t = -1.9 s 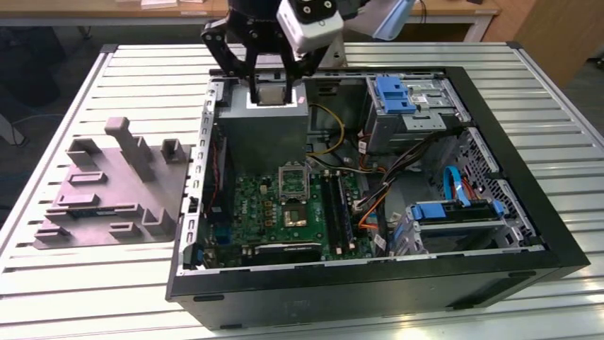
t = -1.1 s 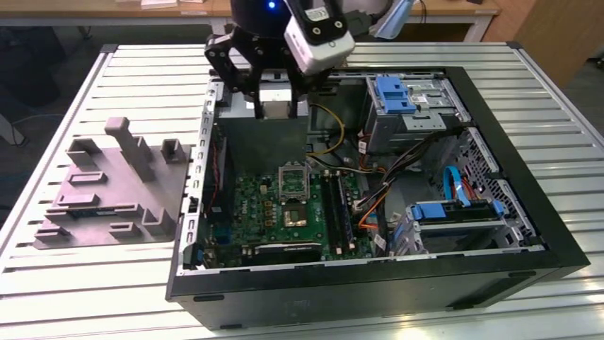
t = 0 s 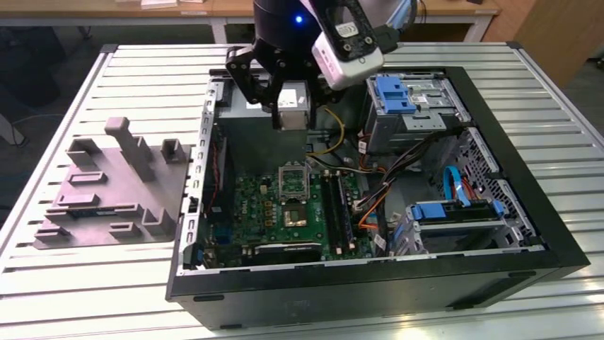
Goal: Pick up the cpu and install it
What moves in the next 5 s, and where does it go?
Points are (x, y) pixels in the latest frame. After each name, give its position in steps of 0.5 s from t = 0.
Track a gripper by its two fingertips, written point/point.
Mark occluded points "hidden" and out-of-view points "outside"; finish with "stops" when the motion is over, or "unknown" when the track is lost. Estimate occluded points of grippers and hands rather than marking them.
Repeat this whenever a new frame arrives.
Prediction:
silver square CPU: (293, 120) (295, 122) (295, 124) (295, 125) (295, 127) (295, 128) (295, 130) (295, 132) (295, 134) stops
gripper: (311, 128)/(281, 129) (312, 131)/(282, 132) (313, 131)/(282, 132) (313, 131)/(282, 132) (313, 134)/(282, 135) (313, 135)/(283, 136) (313, 137)/(283, 138) (313, 138)/(283, 139) (313, 141)/(283, 142) stops

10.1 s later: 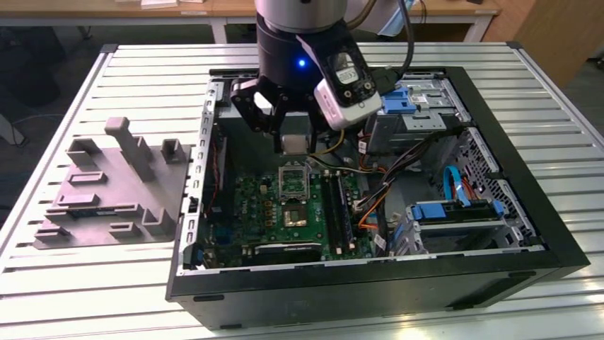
silver square CPU: (295, 144) (295, 146) (295, 148) (295, 151) (295, 155) (298, 160) (298, 163) (298, 167) (297, 170) (297, 174) (297, 176)
gripper: (312, 151)/(283, 152) (312, 152)/(283, 153) (312, 154)/(283, 155) (311, 158)/(283, 159) (311, 162)/(283, 163) (313, 165)/(286, 167) (314, 169)/(287, 171) (313, 173)/(287, 175) (313, 177)/(287, 178) stops

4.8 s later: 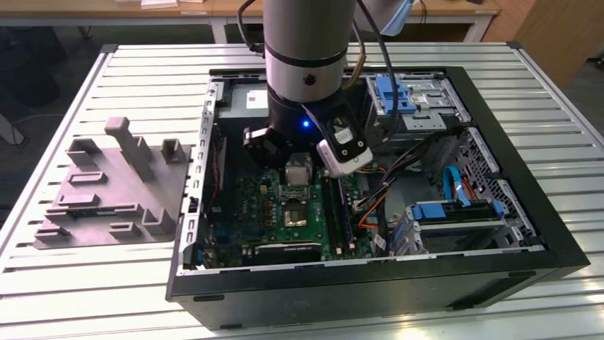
silver square CPU: (297, 176) (297, 177) (297, 179) (297, 182) (297, 184) (297, 187) (297, 190) (297, 193) (297, 196) (297, 200) (297, 203)
gripper: (313, 181)/(288, 183) (313, 181)/(288, 183) (313, 184)/(288, 186) (312, 187)/(288, 189) (312, 191)/(288, 192) (312, 193)/(288, 194) (312, 193)/(288, 195) (312, 197)/(288, 198) (312, 201)/(288, 202) (312, 204)/(288, 206) (312, 207)/(289, 209)

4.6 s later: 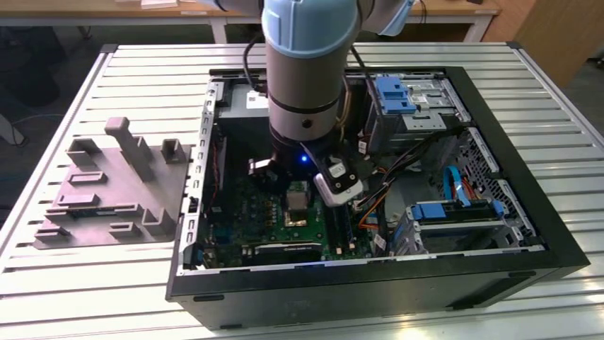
silver square CPU: (297, 200) (297, 203) (297, 206) (296, 209) (296, 210) stops
gripper: (312, 205)/(289, 206) (312, 208)/(289, 210) (312, 212)/(289, 214) (311, 214)/(289, 215) (311, 214)/(288, 215) (311, 214)/(288, 216) stops

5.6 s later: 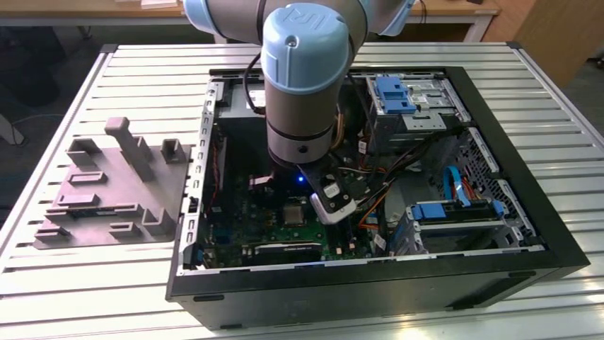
gripper: (313, 216)/(283, 219) (310, 217)/(286, 219) (309, 217)/(287, 219) (309, 217)/(287, 219) (312, 217)/(285, 218) (312, 214)/(285, 216) (307, 213)/(290, 214) (302, 214)/(295, 214) stops

